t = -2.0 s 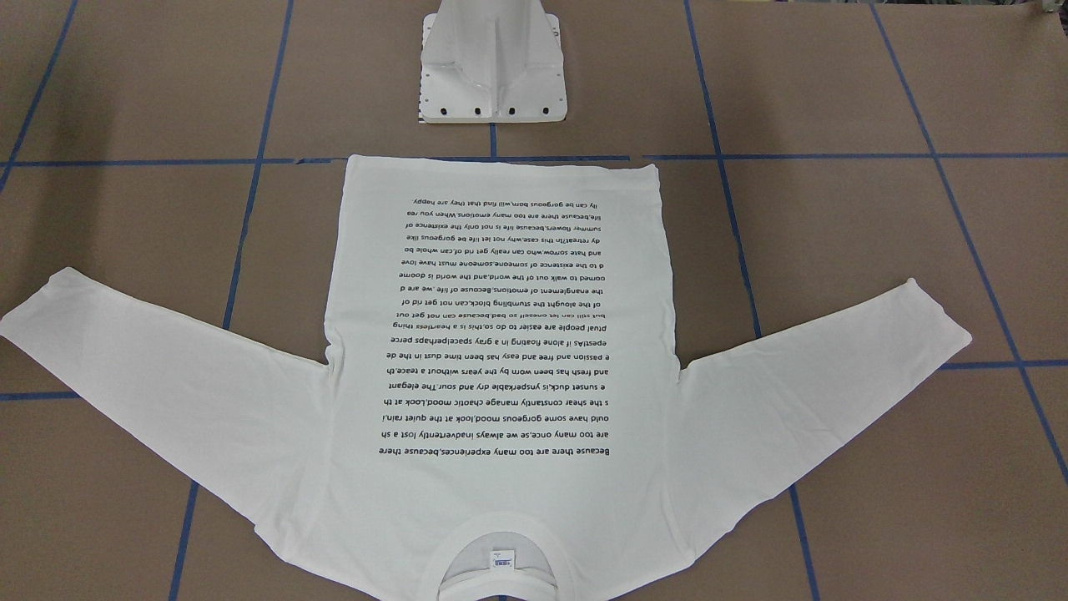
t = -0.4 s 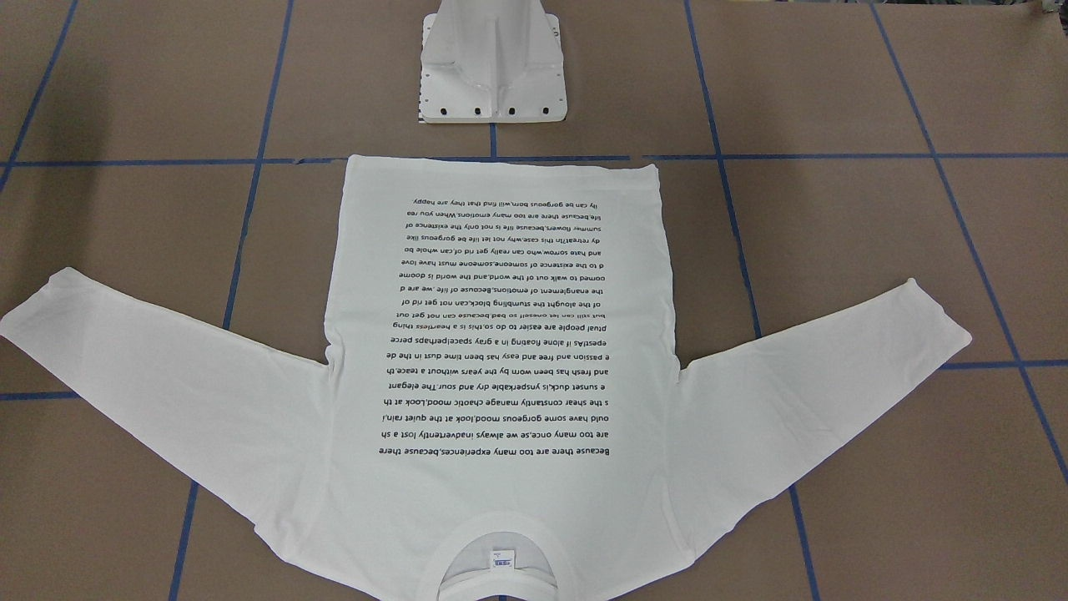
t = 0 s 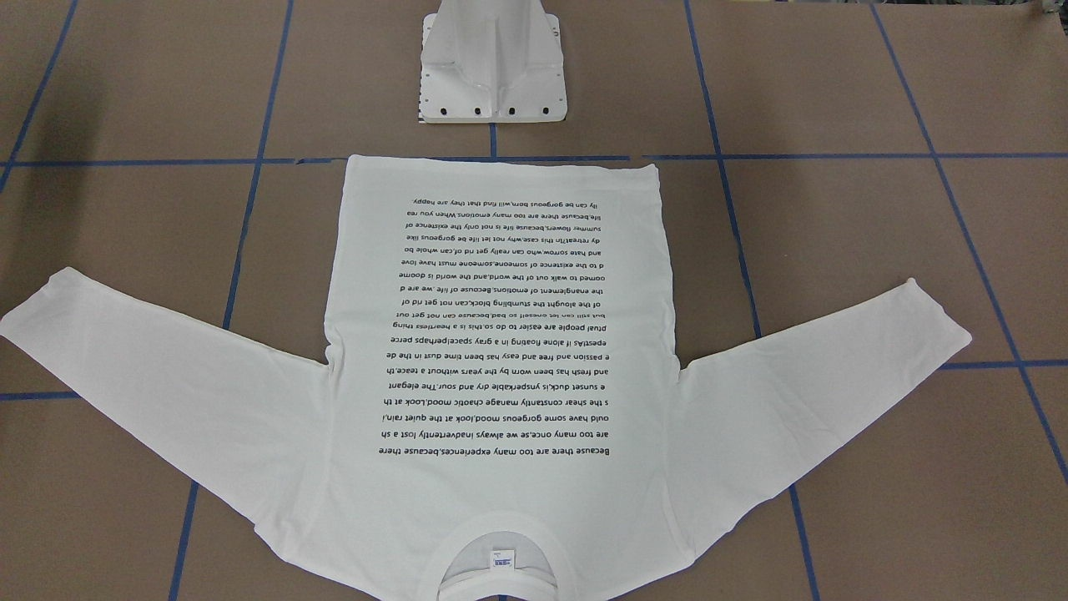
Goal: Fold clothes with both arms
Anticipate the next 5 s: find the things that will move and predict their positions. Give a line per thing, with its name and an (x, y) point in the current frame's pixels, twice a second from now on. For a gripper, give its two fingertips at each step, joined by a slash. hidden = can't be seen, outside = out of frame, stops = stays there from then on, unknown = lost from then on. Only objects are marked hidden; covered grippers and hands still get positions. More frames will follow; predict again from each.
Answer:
white long-sleeved shirt with black text: (492, 391) (492, 391) (492, 391) (492, 391) (492, 391) (488, 389) (490, 388) (493, 387) (502, 387) (541, 393) (553, 394)
robot's right gripper: outside outside (25, 300)/outside (34, 314)/outside (27, 319)/outside (12, 321)/(11, 321) (5, 315)/(4, 315) (15, 297)/(13, 297) (123, 295)/(121, 294) (391, 335)/(389, 335) (562, 389)/(560, 389)

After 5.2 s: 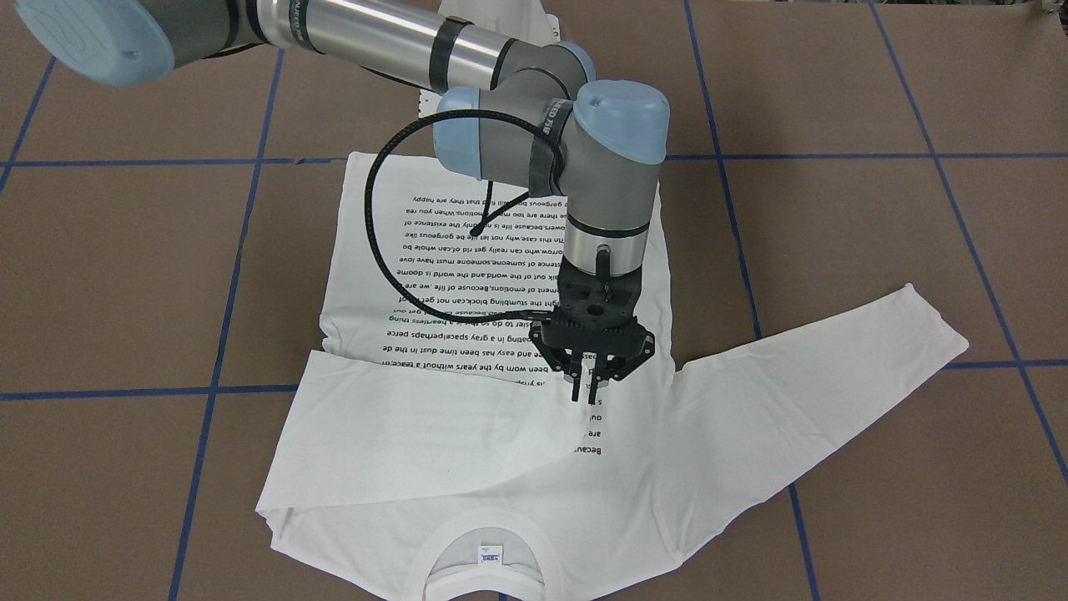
robot's left gripper: outside outside outside outside (1044, 249)/(977, 225) (974, 272)/(917, 247) (945, 293)/(892, 267) (924, 295)/(883, 274) (919, 307)/(880, 287) (915, 307)/(884, 291) (907, 301)/(897, 296)
robot's right gripper: (585, 397)/(580, 396) (631, 410)/(579, 402) (567, 414)/(486, 410) (310, 376)/(222, 395) (62, 319)/outside (19, 297)/outside stops

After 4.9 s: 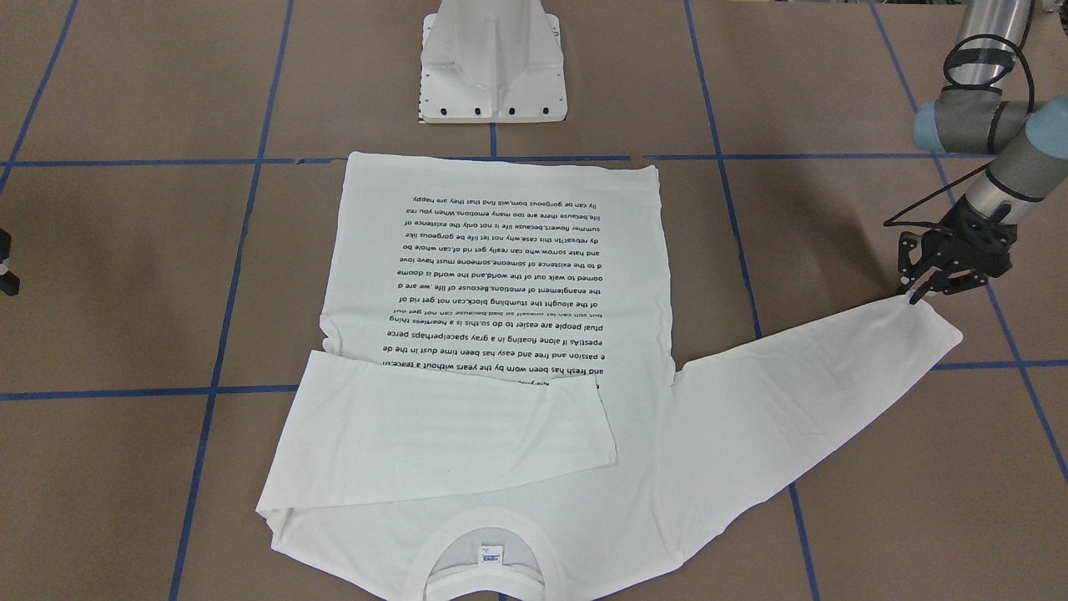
white long-sleeved shirt with black text: (554, 394) (553, 395) (551, 397) (535, 395) (503, 391) (494, 390) stops
robot's left gripper: (909, 302)/(893, 294) (906, 303)/(904, 302) (929, 323)/(927, 322) (825, 371)/(823, 370) (573, 352)/(570, 351) (451, 342)/(448, 341) (415, 324)/(397, 315) (512, 299)/(449, 267) (670, 304)/(604, 267) (779, 311)/(711, 271) (787, 310)/(718, 270)
robot's right gripper: (17, 292)/outside (18, 292)/outside (18, 291)/outside (17, 291)/outside (14, 290)/outside (10, 290)/outside (12, 290)/outside (134, 308)/(45, 330) (364, 342)/(286, 354) (484, 377)/(418, 378) (477, 385)/(437, 385)

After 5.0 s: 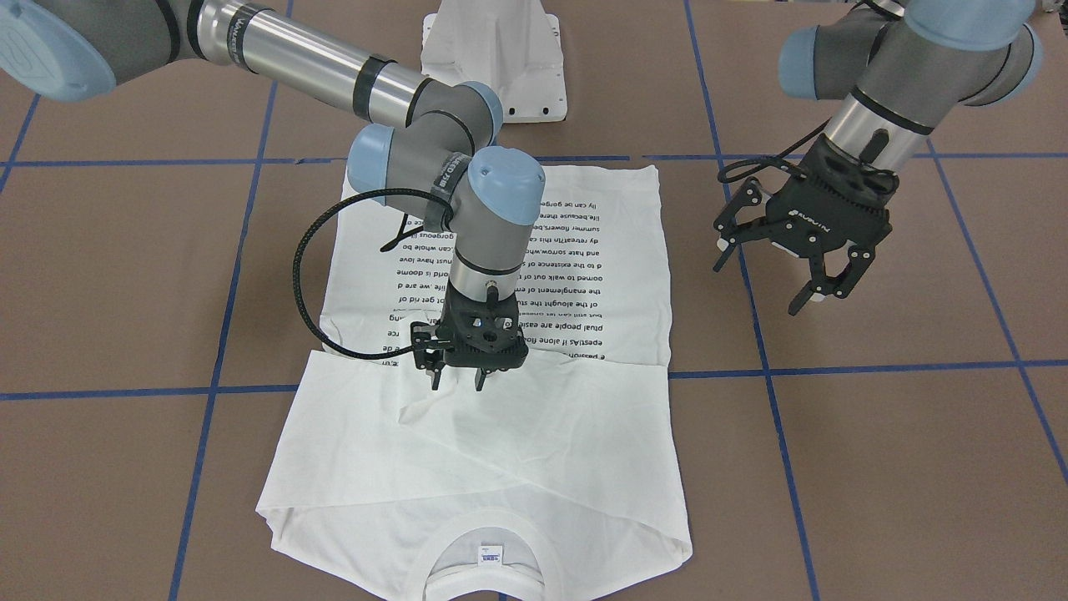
robot's left gripper: (787, 310)/(719, 270) (788, 310)/(719, 271) (788, 310)/(719, 271) (787, 310)/(719, 270) (787, 310)/(718, 270) (786, 310)/(717, 270) (786, 309)/(717, 270) (786, 310)/(717, 270) (785, 309)/(716, 270) (787, 298)/(718, 264) (764, 237)/(703, 212)
robot's right gripper: (476, 385)/(437, 385) (468, 384)/(430, 383) (464, 383)/(430, 382) (459, 383)/(432, 382) (456, 382)/(434, 382) (442, 383)/(441, 383) (390, 390)/(389, 390) (337, 383)/(336, 383) (337, 384)/(316, 384) (380, 334)/(312, 339) (381, 225)/(316, 228)

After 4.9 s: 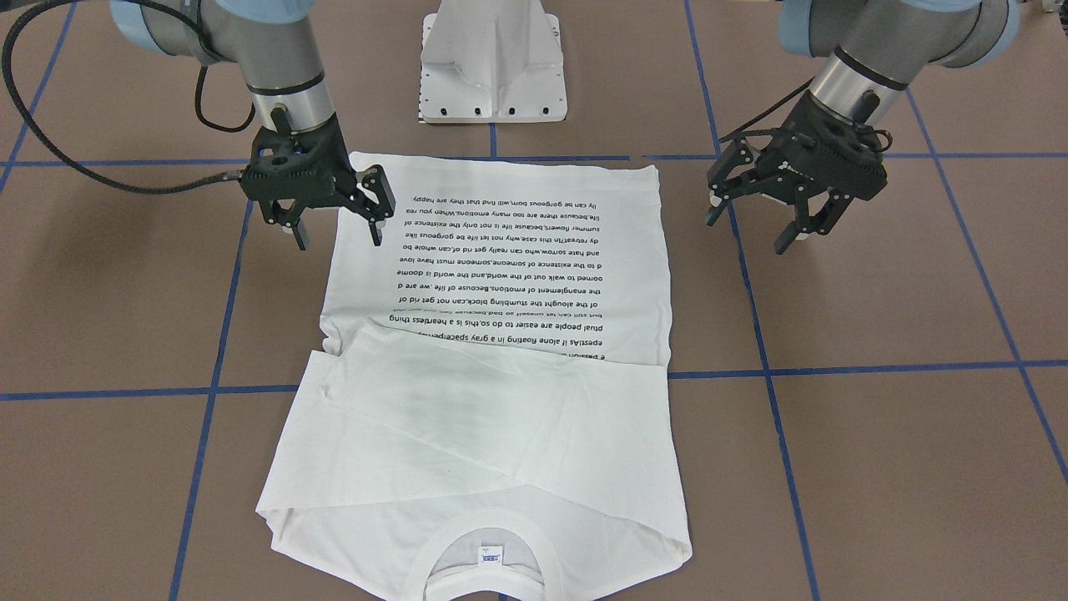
robot's left gripper: (772, 251)/(709, 224) (712, 204)/(657, 189) (675, 188)/(625, 180) (670, 186)/(621, 179) (662, 182)/(620, 176) (657, 180)/(621, 175) (647, 181)/(628, 178) (635, 175)/(634, 175) (624, 143)/(623, 142) (619, 130)/(618, 130) (619, 130)/(618, 130)
robot's right gripper: (378, 246)/(311, 250) (384, 170)/(325, 173) (383, 159)/(324, 162) (383, 159)/(325, 162) (383, 159)/(325, 162) (383, 159)/(325, 162) (383, 160)/(324, 163) (384, 157)/(327, 160) (385, 144)/(334, 143) (381, 156)/(341, 154) (375, 162)/(337, 160)

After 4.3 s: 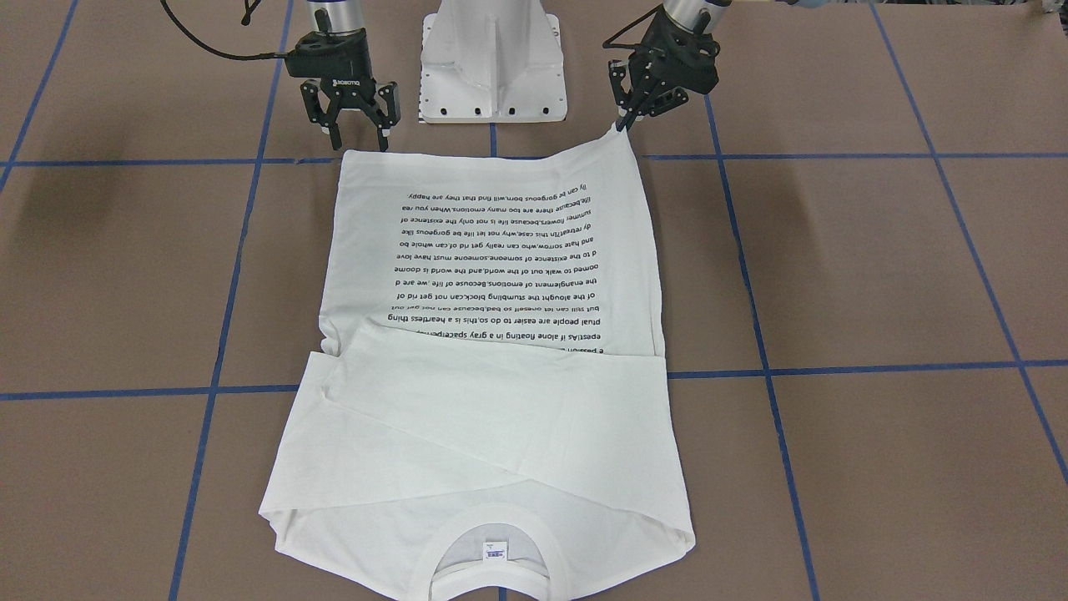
white long-sleeved shirt with black text: (489, 381) (489, 381) (489, 381) (489, 380) (489, 380) (489, 379) (493, 350) (499, 307) (505, 278) (512, 267) (519, 278)
robot's left gripper: (620, 131)/(618, 131) (619, 130)/(618, 129) (619, 130)/(618, 129) (619, 129)/(618, 129) (619, 128)/(617, 127) (618, 126)/(616, 125) (617, 124)/(616, 123) (629, 100)/(628, 99) (674, 9)/(673, 8) (663, 59)/(661, 58) (724, 178)/(722, 178)
robot's right gripper: (383, 151)/(340, 149) (377, 161)/(338, 158) (373, 163)/(335, 161) (371, 165)/(337, 163) (371, 164)/(341, 162) (365, 165)/(346, 164) (355, 164)/(355, 164) (331, 115)/(331, 115) (305, 46)/(305, 46) (296, 49)/(296, 49) (315, 138)/(315, 138)

